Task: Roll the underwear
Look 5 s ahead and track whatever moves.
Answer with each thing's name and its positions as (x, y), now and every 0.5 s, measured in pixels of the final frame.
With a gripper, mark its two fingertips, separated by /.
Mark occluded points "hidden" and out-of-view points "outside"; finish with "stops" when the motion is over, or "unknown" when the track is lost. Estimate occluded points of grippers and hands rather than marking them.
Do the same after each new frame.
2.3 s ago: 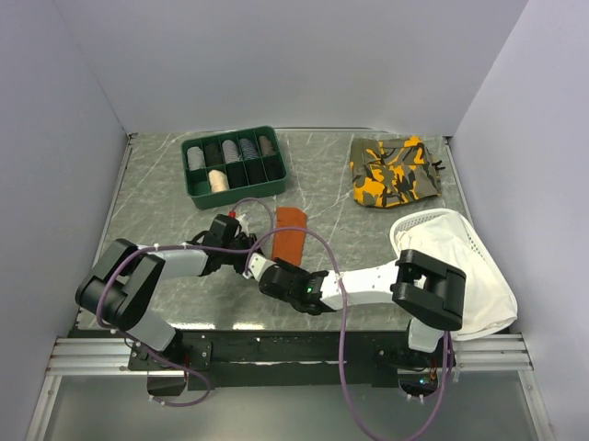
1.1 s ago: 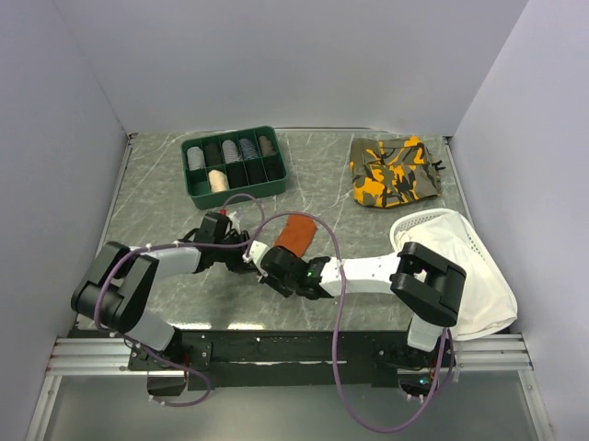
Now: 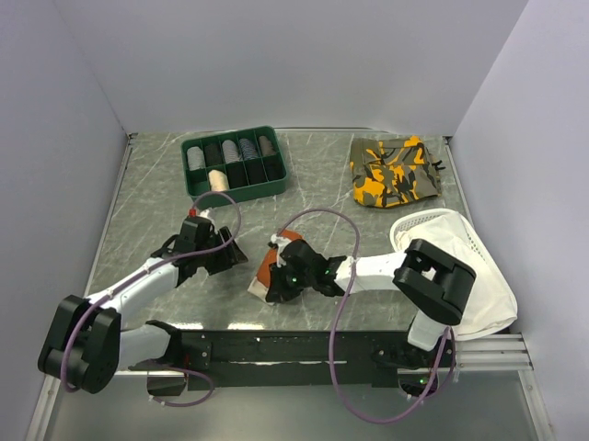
robot's left gripper: (232, 265)/(246, 258) (239, 266)/(252, 261) (248, 272)/(260, 269) (249, 275)/(262, 272) (255, 271)/(265, 268) (259, 269)/(268, 267) (259, 269)/(268, 267) (259, 270)/(267, 267) (257, 270)/(266, 267) (236, 264)/(252, 258) (228, 270)/(244, 263)
robot's right gripper: (268, 298)/(268, 298) (273, 289)/(273, 289) (274, 287)/(274, 287) (274, 287)/(275, 287) (273, 280)/(275, 280) (280, 271)/(288, 270) (276, 277)/(287, 268) (272, 282)/(283, 272) (273, 281)/(275, 279) (273, 279)/(273, 279) (268, 286)/(268, 286)

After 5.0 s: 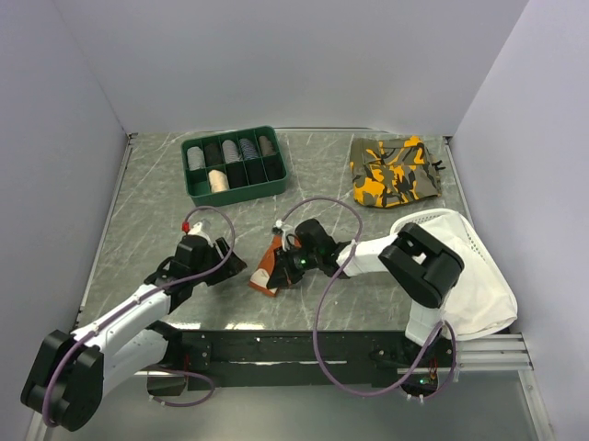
rust orange underwear: (276, 263) (275, 262) (275, 262) (276, 261) (280, 258) (285, 256) (287, 255) (289, 254) (289, 254) (288, 254) (274, 260)
robot's left gripper: (229, 271)/(245, 264) (240, 276)/(253, 271) (246, 274)/(257, 270) (254, 273)/(263, 270) (260, 270)/(267, 268) (264, 269)/(271, 267) (265, 269)/(273, 267) (267, 268)/(274, 266) (267, 268)/(275, 267) (268, 268)/(276, 266) (234, 257)/(251, 247)
robot's right gripper: (268, 285)/(268, 285) (267, 283)/(267, 283) (265, 284)/(267, 283) (266, 282)/(269, 281) (268, 279)/(274, 277) (275, 273)/(288, 265) (274, 291)/(286, 277) (274, 295)/(284, 280) (273, 287)/(283, 275) (278, 281)/(280, 278) (261, 289)/(264, 286)

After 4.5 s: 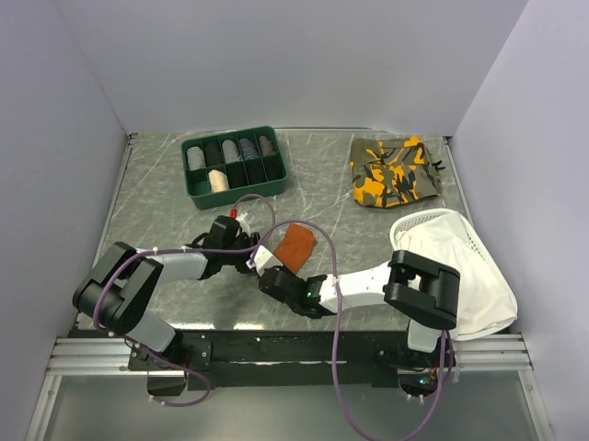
rust orange underwear: (289, 254) (274, 260) (257, 269) (261, 265) (265, 258) (265, 258) (265, 257) (267, 255) (270, 252) stops
robot's left gripper: (268, 268)/(276, 266) (237, 257)/(254, 248) (211, 262)/(229, 249) (219, 268)/(236, 257) (230, 271)/(246, 263) (232, 276)/(248, 269) (234, 272)/(250, 265) (240, 268)/(255, 261) (245, 263)/(260, 256) stops
robot's right gripper: (278, 281)/(281, 278) (263, 288)/(266, 285) (247, 295)/(249, 293) (256, 286)/(257, 285) (258, 277)/(259, 277) (258, 276)/(259, 276) (258, 275)/(260, 276) (257, 273)/(261, 275) (268, 254)/(277, 252) (266, 273)/(278, 266) (257, 268)/(270, 258)

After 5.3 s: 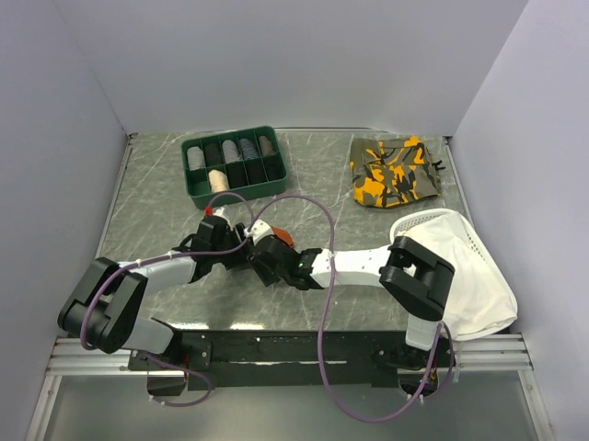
rust orange underwear: (271, 251) (270, 250) (265, 253) (253, 259) (242, 263) (235, 266) (242, 267) (247, 265) (248, 259) stops
robot's left gripper: (248, 260)/(263, 253) (249, 259)/(263, 253) (240, 261)/(258, 250) (209, 269)/(228, 254) (207, 275)/(226, 259) (208, 279)/(226, 264) (224, 264)/(238, 249) (227, 263)/(242, 249) (215, 264)/(228, 253) (221, 261)/(234, 252) (227, 259)/(239, 251)
robot's right gripper: (262, 272)/(275, 262) (264, 271)/(273, 264) (263, 270)/(267, 266) (249, 277)/(253, 273) (243, 278)/(247, 275) (239, 275)/(242, 274) (239, 277)/(243, 276) (244, 278)/(247, 278) (243, 271)/(245, 271) (243, 271)/(245, 271) (242, 263)/(253, 263)

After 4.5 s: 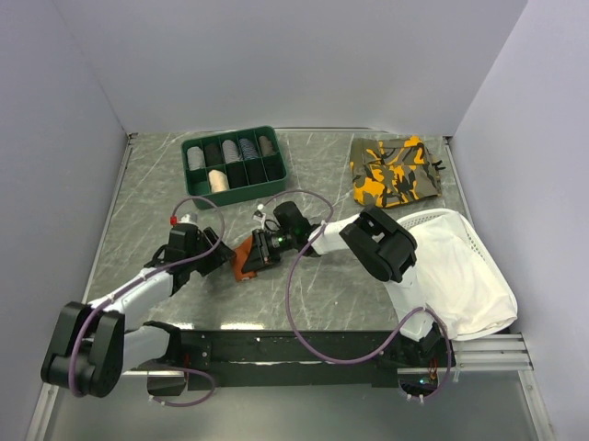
robot's right gripper: (243, 271)/(245, 271) (243, 261)/(255, 260) (235, 271)/(255, 261) (238, 264)/(260, 255) (235, 268)/(256, 258) (239, 268)/(251, 262) (249, 270)/(255, 267) (244, 277)/(249, 275) stops

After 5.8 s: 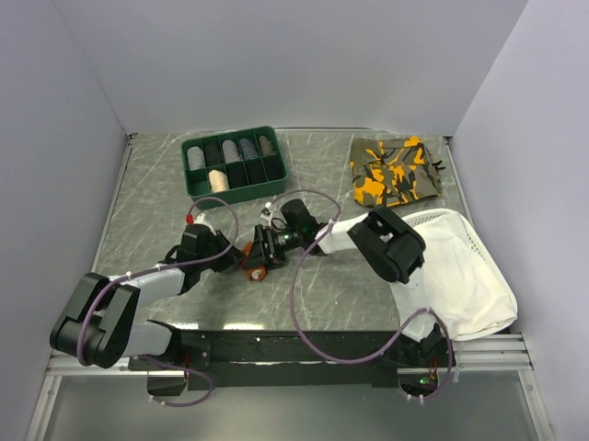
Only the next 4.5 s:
rust orange underwear: (254, 262) (254, 263) (254, 264) (253, 265) (252, 266) (251, 268) (252, 270) stops
robot's left gripper: (242, 256)/(244, 255) (241, 257)/(244, 255) (239, 258)/(242, 257) (239, 259)/(242, 257) (239, 259)/(242, 257) (227, 262)/(243, 252) (228, 256)/(245, 246) (235, 269)/(250, 259) (240, 266)/(251, 258) (248, 264)/(251, 262)
robot's right gripper: (244, 267)/(254, 270) (249, 275)/(270, 266) (239, 265)/(261, 253) (241, 272)/(258, 262) (247, 272)/(253, 268) (254, 275)/(257, 274) (259, 277)/(262, 276) (260, 277)/(262, 276) (259, 277)/(261, 277) (258, 279)/(268, 277)

